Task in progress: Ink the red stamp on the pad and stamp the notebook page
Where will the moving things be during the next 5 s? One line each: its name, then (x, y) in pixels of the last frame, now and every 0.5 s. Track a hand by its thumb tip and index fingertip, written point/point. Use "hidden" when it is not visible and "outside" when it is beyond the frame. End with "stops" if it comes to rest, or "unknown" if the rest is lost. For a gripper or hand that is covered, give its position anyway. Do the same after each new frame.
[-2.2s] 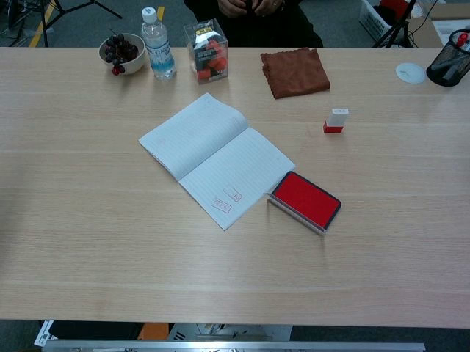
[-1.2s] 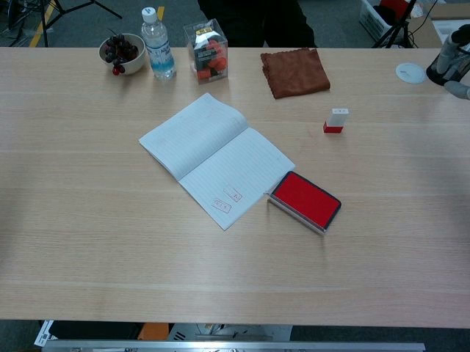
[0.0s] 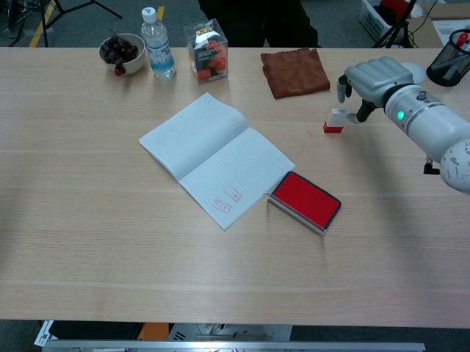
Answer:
red and white stamp: (336, 121) (336, 121) (335, 121) (335, 121) (334, 121) (329, 127) (315, 158) (307, 179) (301, 188) (299, 190) (297, 183)
five-fingered robot hand: (349, 117)/(342, 101) (346, 119)/(338, 104) (342, 124)/(334, 109) (339, 124)/(332, 110) (338, 122)/(331, 110) (334, 128)/(326, 116) (319, 157)/(311, 149) (311, 177)/(303, 170) (306, 187)/(296, 180) (304, 191)/(295, 183) (302, 183)/(293, 175)

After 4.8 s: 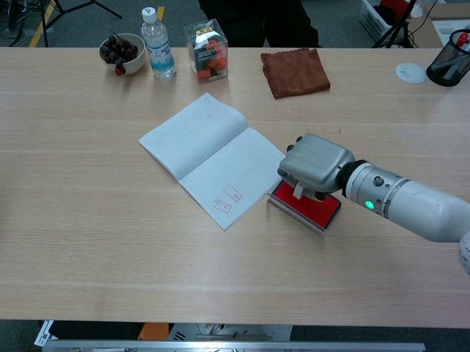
red and white stamp: (300, 191) (292, 171) (278, 154) (272, 158) (272, 160) (272, 160) (273, 159) (274, 156) (283, 143) (312, 138) (311, 144)
five-fingered robot hand: (305, 191)/(295, 184) (298, 171)/(289, 162) (283, 154)/(273, 146) (278, 158)/(267, 150) (278, 161)/(267, 153) (278, 161)/(267, 153) (279, 160)/(269, 153) (279, 157)/(269, 149) (288, 145)/(279, 136) (317, 140)/(308, 132) (317, 145)/(307, 135)

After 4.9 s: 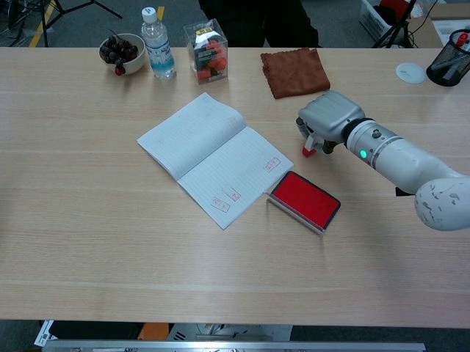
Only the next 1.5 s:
five-fingered robot hand: (316, 145)/(308, 136) (317, 146)/(302, 130) (337, 128)/(318, 105) (364, 100)/(346, 73)

